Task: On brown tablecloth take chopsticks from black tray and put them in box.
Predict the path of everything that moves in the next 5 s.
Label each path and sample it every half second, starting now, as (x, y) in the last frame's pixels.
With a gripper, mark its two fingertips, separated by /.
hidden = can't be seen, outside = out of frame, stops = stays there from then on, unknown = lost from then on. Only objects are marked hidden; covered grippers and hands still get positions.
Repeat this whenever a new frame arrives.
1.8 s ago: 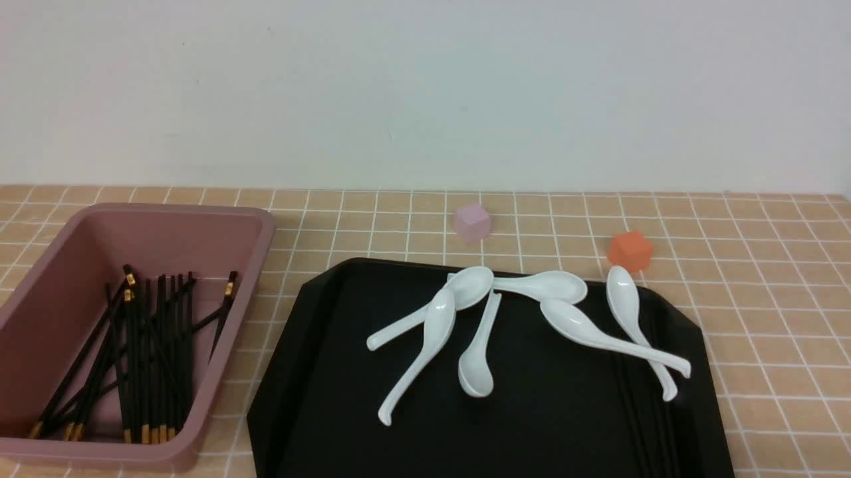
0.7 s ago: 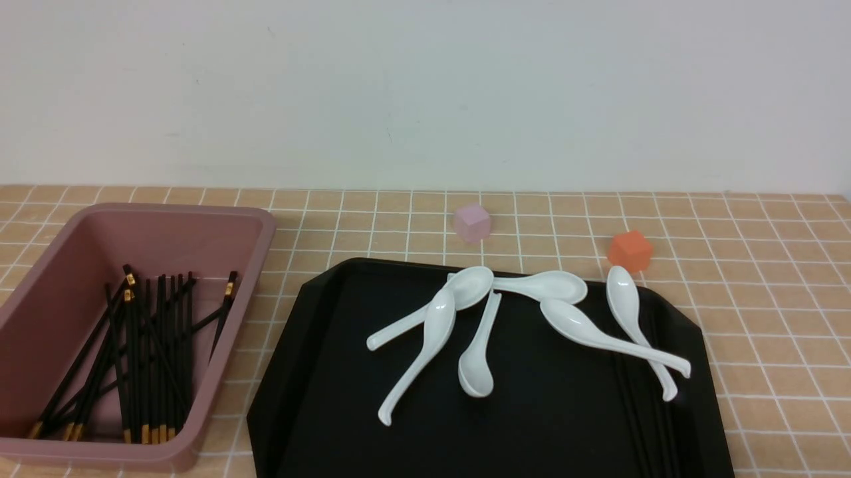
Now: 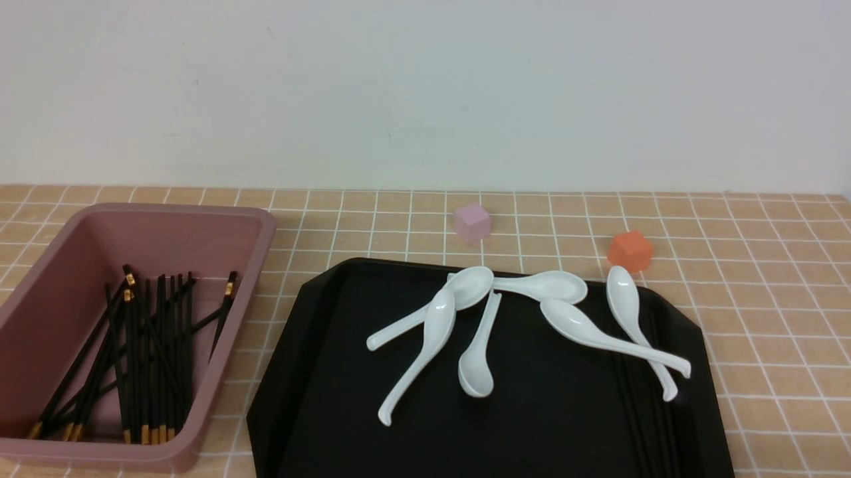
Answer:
black chopsticks with gold ends: (636, 404) (636, 404) (636, 404) (636, 404) (636, 404) (636, 404) (635, 404) (630, 404) (611, 404) (604, 404) (589, 401)
white plastic soup spoon: (604, 336) (604, 336) (604, 336) (604, 336) (604, 336) (604, 336) (603, 336) (594, 339) (565, 345) (551, 348) (537, 349)
robot's right gripper: outside outside outside (659, 473)/(662, 473) (622, 415)/(650, 412) (607, 438)/(643, 431) (609, 443)/(644, 436) (587, 443)/(624, 442) (572, 442)/(609, 444) (589, 458)/(608, 455) (592, 455)/(607, 452)

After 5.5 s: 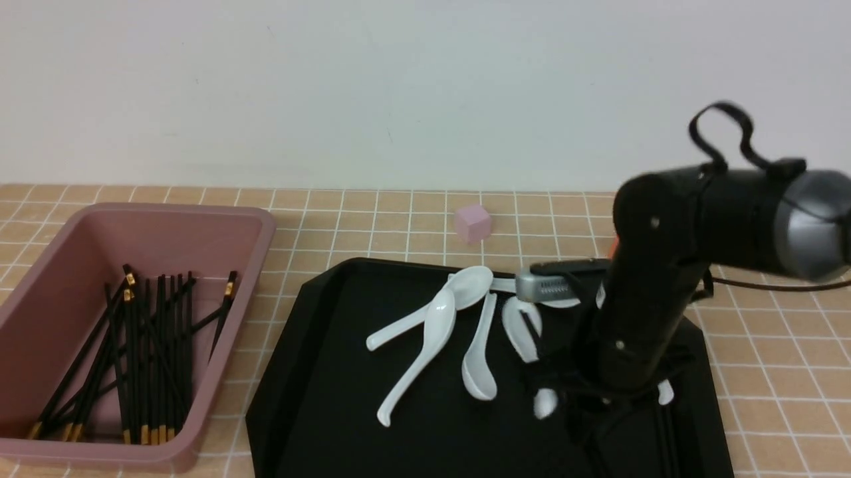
black chopsticks with gold ends: (574, 398) (509, 353) (211, 167) (172, 266) (133, 365) (124, 354) (117, 345) stops
robot's right gripper: (570, 434)/(585, 432) (504, 370)/(519, 369) (198, 204)/(216, 207) (186, 278)/(204, 281) (138, 300)/(179, 296) (337, 244)/(337, 244) (720, 193)/(721, 192) (714, 359)/(716, 358) (707, 453)/(710, 450) (737, 441)/(742, 437) outside

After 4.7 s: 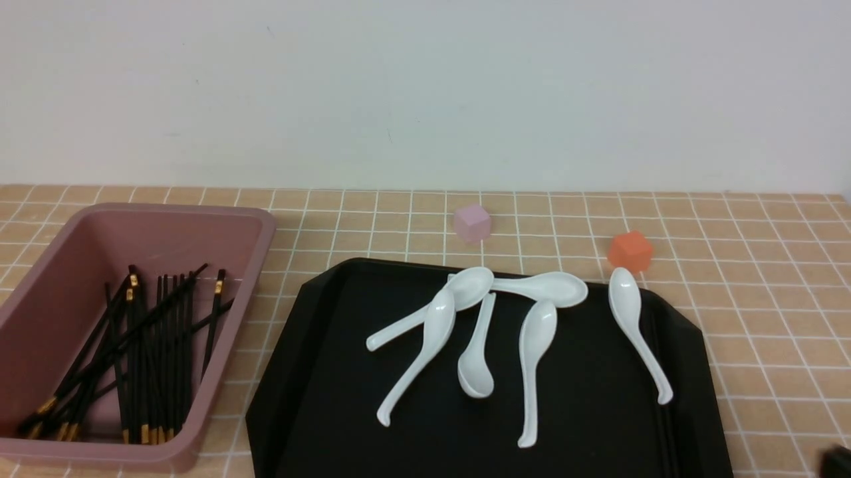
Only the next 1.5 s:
robot's right gripper: (824, 462)/(831, 459) outside stops

